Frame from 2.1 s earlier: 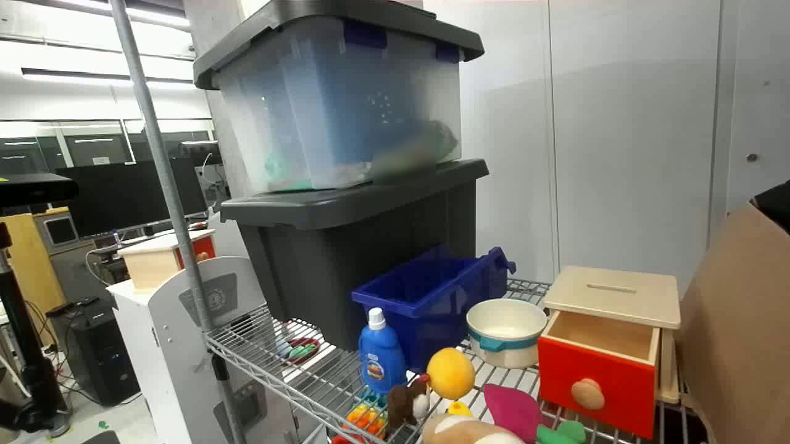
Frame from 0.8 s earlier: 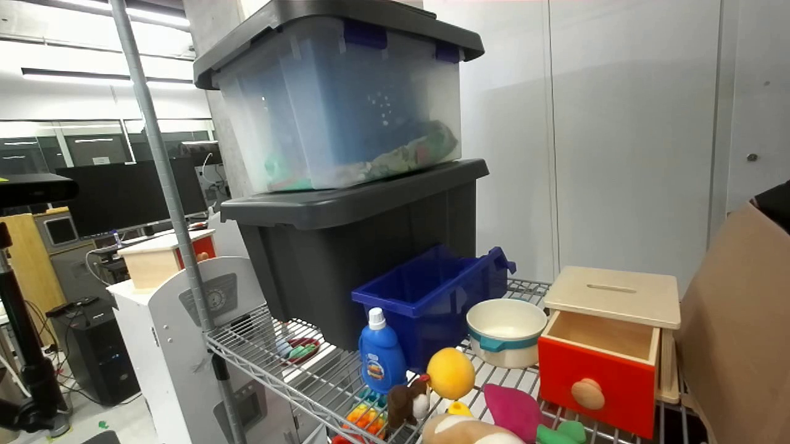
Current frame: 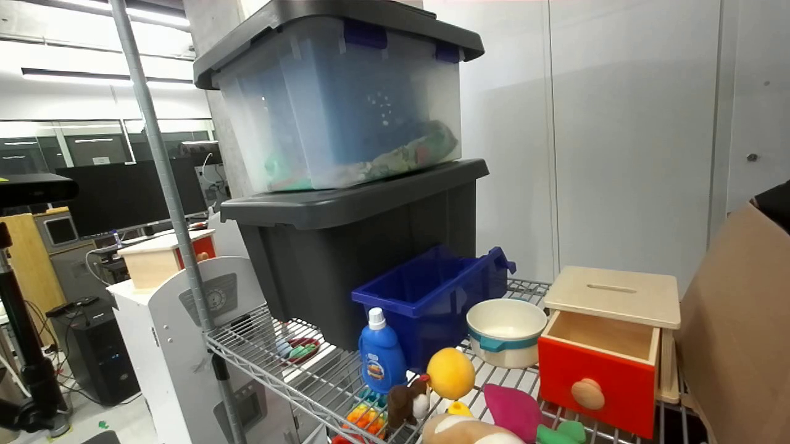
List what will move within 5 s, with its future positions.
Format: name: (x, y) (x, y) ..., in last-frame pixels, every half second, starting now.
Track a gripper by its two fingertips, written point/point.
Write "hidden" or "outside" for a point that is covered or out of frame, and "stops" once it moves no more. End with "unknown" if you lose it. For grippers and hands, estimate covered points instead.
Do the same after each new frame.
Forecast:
black Robotiq gripper: outside outside outside outside (63, 225)/(184, 231) (167, 174)/(292, 158) (228, 170)/(321, 158) (259, 171)/(330, 166) (272, 180)/(331, 177) (267, 189)/(326, 189) (259, 194)/(330, 194)

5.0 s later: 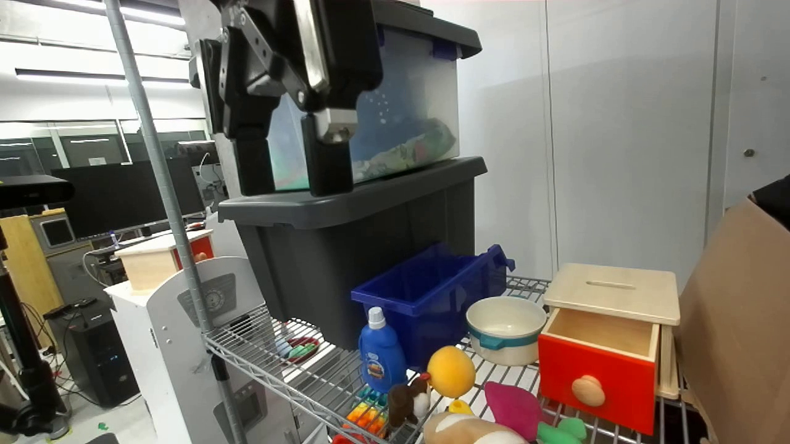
black Robotiq gripper: (259, 194)/(330, 194) (263, 207)/(345, 200) (267, 220)/(360, 207) (269, 223)/(364, 212) (295, 225)/(394, 211) (309, 220)/(409, 208) (326, 215)/(424, 208) (350, 219)/(444, 218) (346, 241)/(436, 247) (341, 263)/(429, 276) (335, 288)/(420, 309)

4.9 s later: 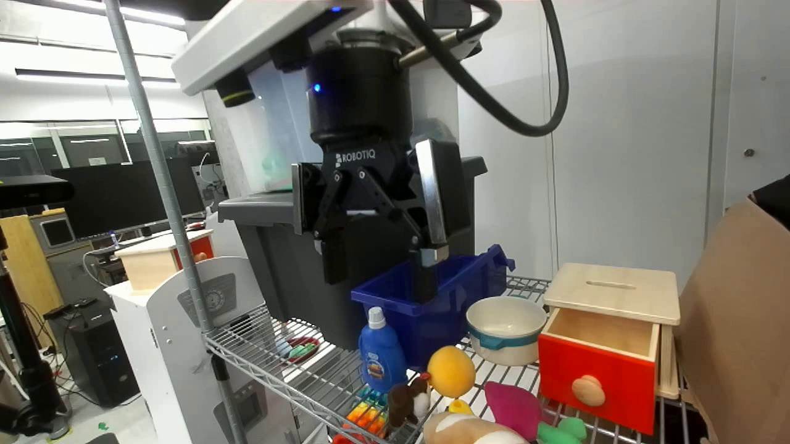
black Robotiq gripper: (337, 282)/(422, 301) (329, 316)/(416, 348) (334, 338)/(424, 379) (359, 349)/(455, 389) (378, 364)/(480, 402) (397, 367)/(502, 401) (408, 360)/(509, 391) (412, 357)/(510, 385) (412, 356)/(510, 383) (412, 355)/(510, 382) (423, 352)/(519, 377)

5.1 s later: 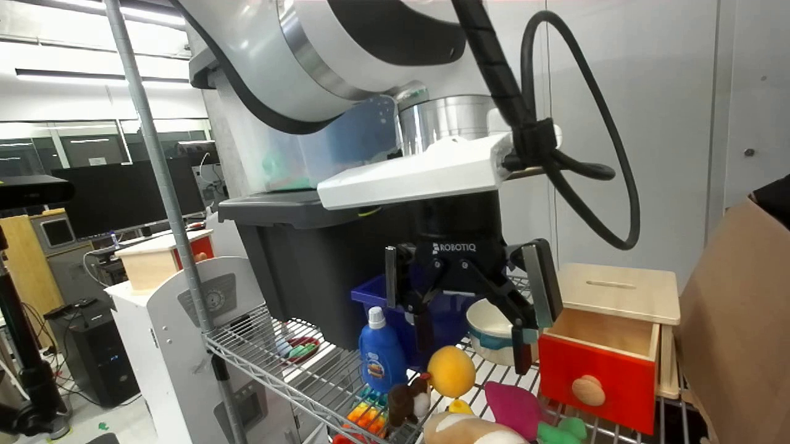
black Robotiq gripper: (427, 350)/(522, 375) (420, 329)/(503, 344) (418, 325)/(495, 338) (417, 324)/(494, 337) (418, 322)/(497, 335) (422, 314)/(500, 325) (426, 305)/(502, 313) (421, 303)/(497, 313) (422, 294)/(497, 305) (423, 284)/(499, 295) (423, 283)/(498, 295)

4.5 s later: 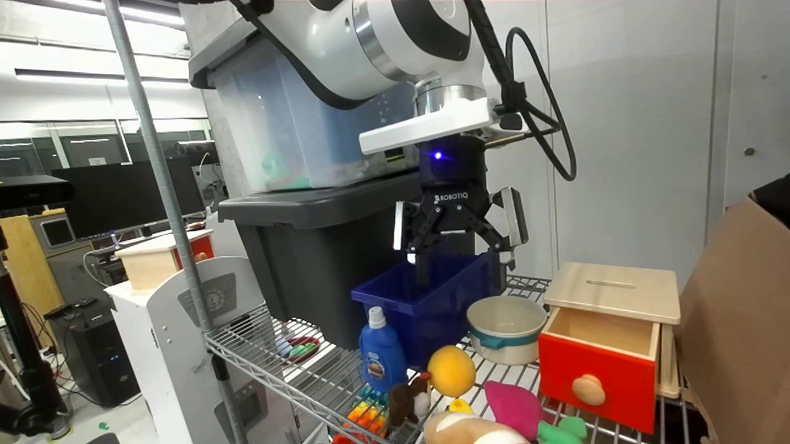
black Robotiq gripper: (423, 284)/(499, 295) (423, 283)/(498, 295) (423, 283)/(498, 295) (423, 282)/(497, 295) (423, 283)/(497, 295) (420, 286)/(494, 295) (411, 286)/(483, 291) (414, 287)/(485, 291) (414, 287)/(484, 290) (409, 286)/(477, 288) (404, 285)/(470, 286)

